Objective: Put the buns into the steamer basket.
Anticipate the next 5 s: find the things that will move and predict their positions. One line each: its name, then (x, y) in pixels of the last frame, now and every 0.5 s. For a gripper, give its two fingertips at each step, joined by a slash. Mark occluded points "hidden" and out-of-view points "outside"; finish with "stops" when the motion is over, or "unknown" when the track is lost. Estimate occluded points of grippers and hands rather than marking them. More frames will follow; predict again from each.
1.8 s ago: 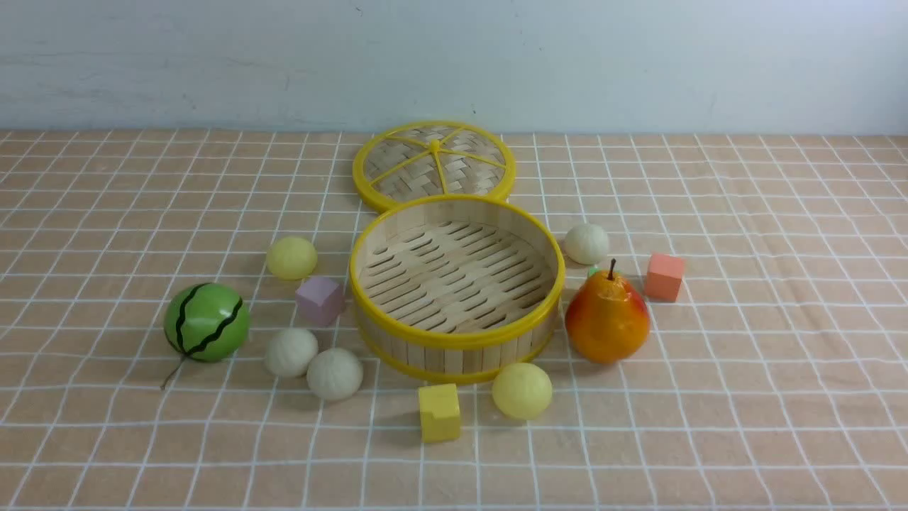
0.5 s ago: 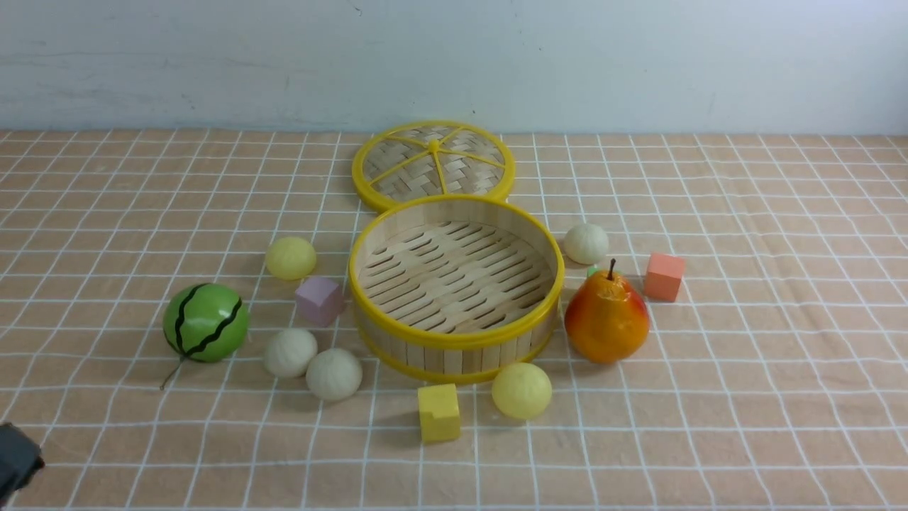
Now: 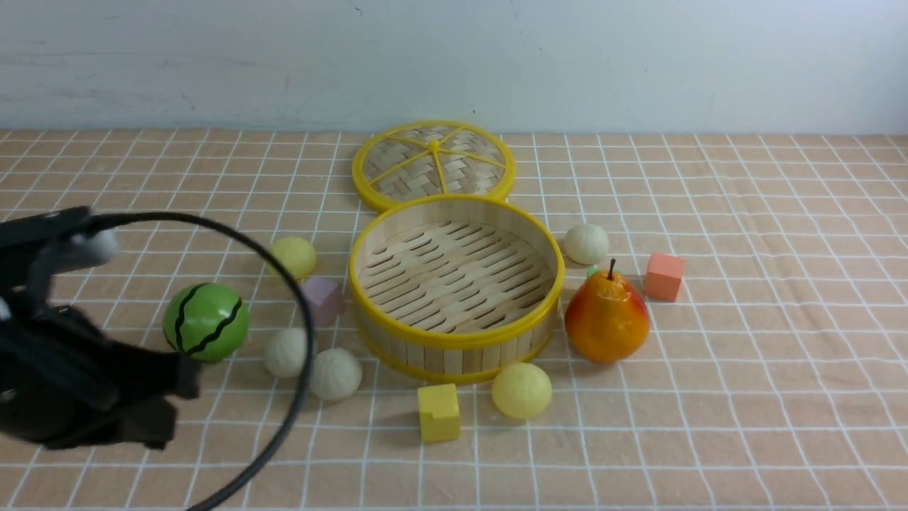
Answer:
white bun: (291, 352) (291, 352) (292, 338) (293, 325) (308, 314) (380, 316) (451, 318) stops
robot's left gripper: (158, 424)/(158, 424) (280, 321)/(280, 321) (268, 327)/(290, 334) (278, 333)/(296, 338) (303, 275)/(303, 275) (448, 297)/(451, 299) (363, 218)/(396, 228) (283, 232)/(308, 239) stops

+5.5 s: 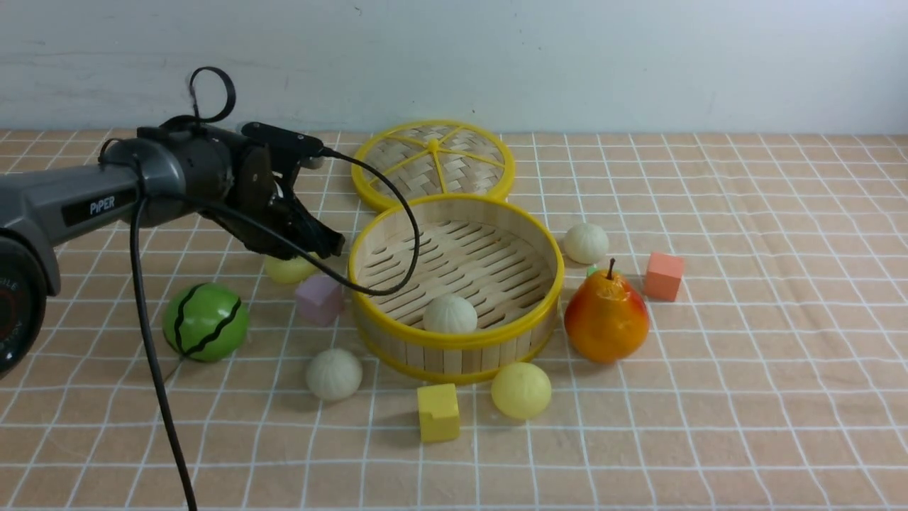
yellow bun: (289, 261) (369, 228) (396, 254) (400, 261) stops
white bun: (335, 373) (335, 373) (335, 373) (335, 373) (335, 373) (335, 373) (332, 357) (345, 315) (419, 259) (450, 267) (454, 275)
robot's left gripper: (296, 249)/(296, 249) (348, 179)/(348, 179) (402, 239)/(407, 241) (334, 184)/(382, 197) (317, 359)/(322, 361) (328, 356)/(357, 367) (339, 368)/(347, 371) (333, 303)/(333, 303) (411, 249)/(411, 249) (448, 269)/(451, 271) (405, 198)/(445, 209)

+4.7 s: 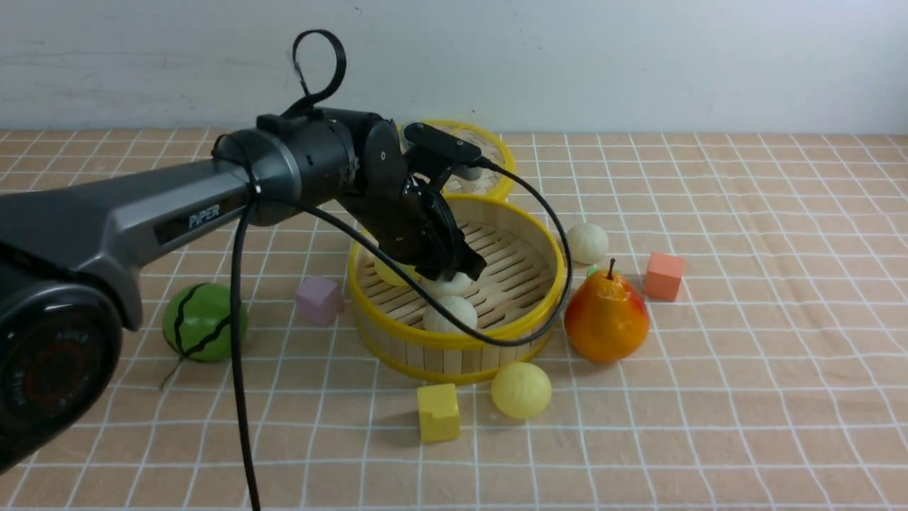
yellow bun: (522, 390) (522, 390) (522, 390) (522, 390) (522, 390) (522, 390) (522, 390) (522, 390) (522, 390) (513, 325) (515, 298)
robot's left gripper: (437, 262)/(455, 272) (377, 127)/(386, 129) (189, 365)/(189, 365) (150, 484)/(150, 484) outside stops
robot's right gripper: outside outside outside outside outside (868, 485)/(870, 485) (574, 388)/(581, 385) (503, 375)/(532, 367) (502, 381)/(523, 374) (515, 303)/(517, 303) (509, 282)/(515, 280)

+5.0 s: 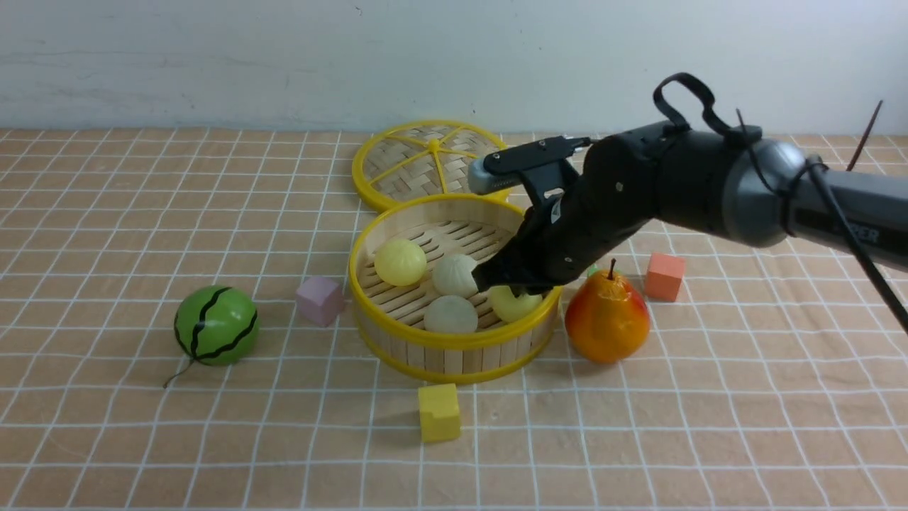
white bun: hidden (586, 243) (586, 243) (586, 243) (586, 243) (559, 246) (532, 248) (505, 251) stops
robot's right gripper: (509, 282)/(515, 280) (538, 222)/(579, 214) (573, 211)/(598, 209) (580, 227)/(605, 224) (583, 232)/(592, 231) (574, 169)/(575, 168) (500, 236)/(508, 235) (543, 179)/(583, 171) (774, 244)/(774, 244) outside outside

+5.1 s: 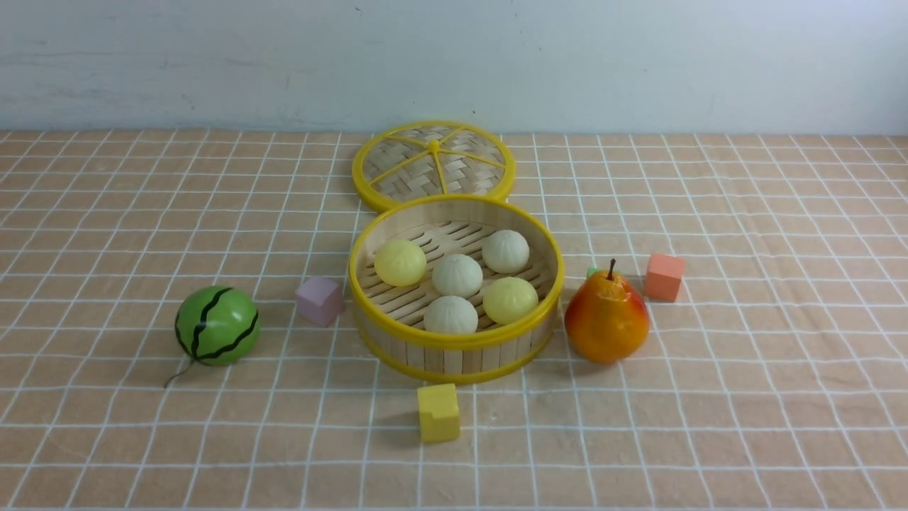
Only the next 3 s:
robot's left gripper: outside outside outside outside (28, 502)/(37, 502) outside outside

